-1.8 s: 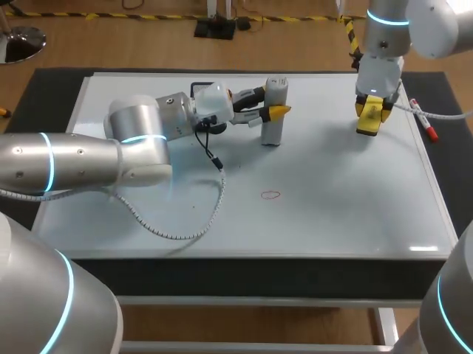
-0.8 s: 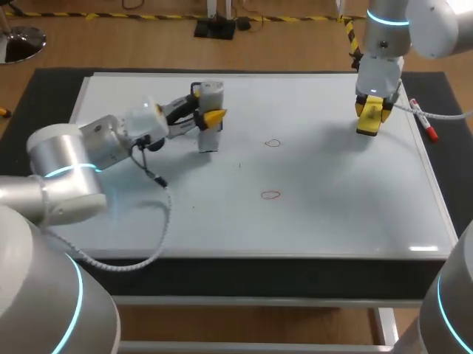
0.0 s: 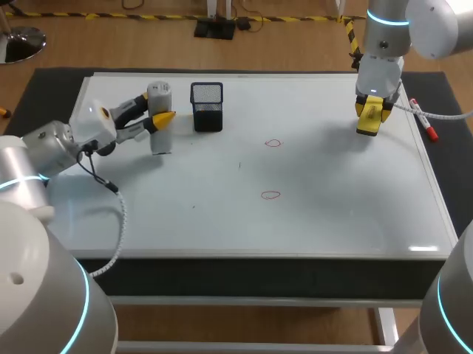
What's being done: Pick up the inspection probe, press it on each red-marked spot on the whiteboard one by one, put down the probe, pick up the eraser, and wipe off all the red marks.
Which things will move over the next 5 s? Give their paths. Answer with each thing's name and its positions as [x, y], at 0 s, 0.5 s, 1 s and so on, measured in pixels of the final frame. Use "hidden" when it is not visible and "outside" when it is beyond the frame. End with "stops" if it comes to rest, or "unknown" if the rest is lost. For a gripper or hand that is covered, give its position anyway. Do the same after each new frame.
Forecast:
yellow whiteboard eraser: [371, 115] [370, 115] [327, 124] [293, 135] [270, 140] [269, 141] [277, 139] [290, 136] [312, 124] [334, 108] [344, 102]
robot's right gripper: [373, 116] [372, 115] [327, 122] [290, 135] [267, 139] [268, 141] [276, 139] [291, 136] [306, 124] [339, 106] [344, 101]

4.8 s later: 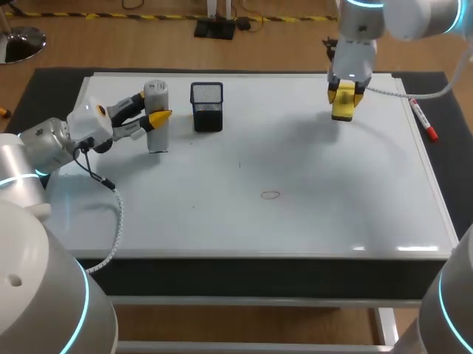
grey cylindrical inspection probe: [157, 117] [185, 124] [213, 131] [245, 140] [272, 152] [279, 160] [282, 163] [281, 164] [280, 164] [281, 163] [268, 153]
robot's left gripper: [160, 101] [160, 101] [203, 113] [255, 126] [281, 137] [288, 146] [291, 151] [288, 155] [289, 156] [289, 156] [279, 142]

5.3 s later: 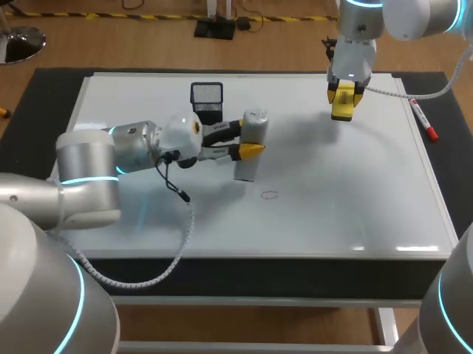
grey cylindrical inspection probe: [251, 145] [208, 136] [180, 132] [176, 132] [173, 133] stops
yellow whiteboard eraser: [344, 102] [344, 102] [344, 102] [330, 122] [317, 142] [304, 161] [277, 192] [268, 193] [266, 194] [276, 191] [293, 186]
robot's left gripper: [256, 133] [212, 124] [183, 120] [173, 121] stops
robot's right gripper: [344, 101] [344, 101] [344, 101] [344, 101] [326, 125] [305, 158] [278, 188] [268, 191] [264, 193] [276, 190] [293, 185]

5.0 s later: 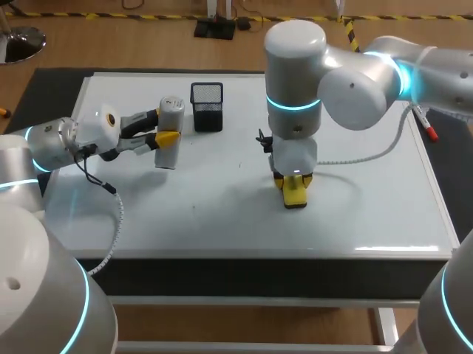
yellow whiteboard eraser: [293, 186] [303, 181] [321, 156] [320, 151] [310, 135] [298, 117] [296, 109] stops
robot's right gripper: [293, 185] [303, 179] [321, 154] [322, 154] [310, 129] [296, 115] [296, 109] [299, 111] [306, 106] [320, 84] [330, 62]

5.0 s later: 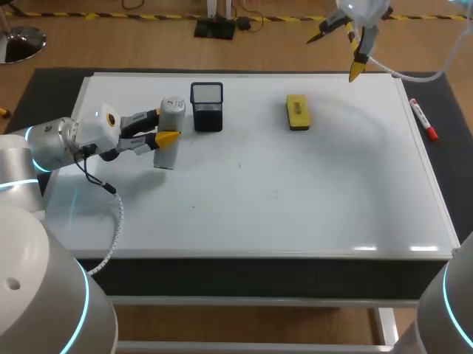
grey cylindrical inspection probe: [169, 133] [169, 133] [168, 110] [178, 68] [202, 58] [209, 63] [215, 68] [217, 74] [218, 79] [216, 82] [212, 85]
robot's left gripper: [173, 121] [173, 121] [170, 97] [181, 53] [209, 46] [216, 51] [219, 56] [224, 62] [225, 65] [220, 68] [216, 73]

